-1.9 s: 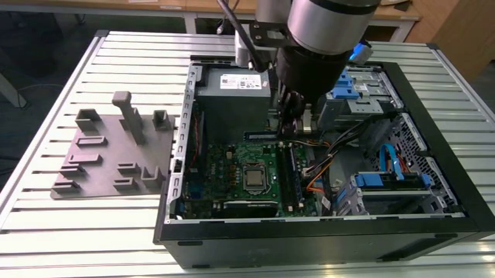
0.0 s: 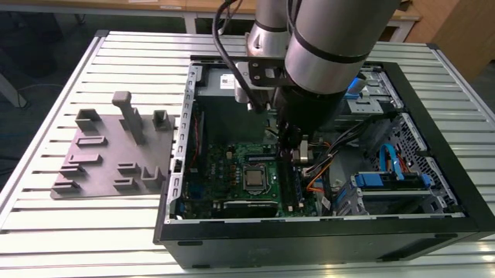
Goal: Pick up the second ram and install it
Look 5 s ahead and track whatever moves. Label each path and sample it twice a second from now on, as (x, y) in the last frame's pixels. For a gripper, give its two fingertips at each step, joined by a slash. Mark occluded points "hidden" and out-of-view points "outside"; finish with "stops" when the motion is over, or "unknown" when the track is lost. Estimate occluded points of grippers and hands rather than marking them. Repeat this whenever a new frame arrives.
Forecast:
RAM stick: (283, 160) (283, 163) (284, 166) (285, 169) stops
gripper: (281, 156)/(281, 158) (280, 160)/(281, 162) (280, 163)/(280, 165) (279, 166)/(279, 168) stops

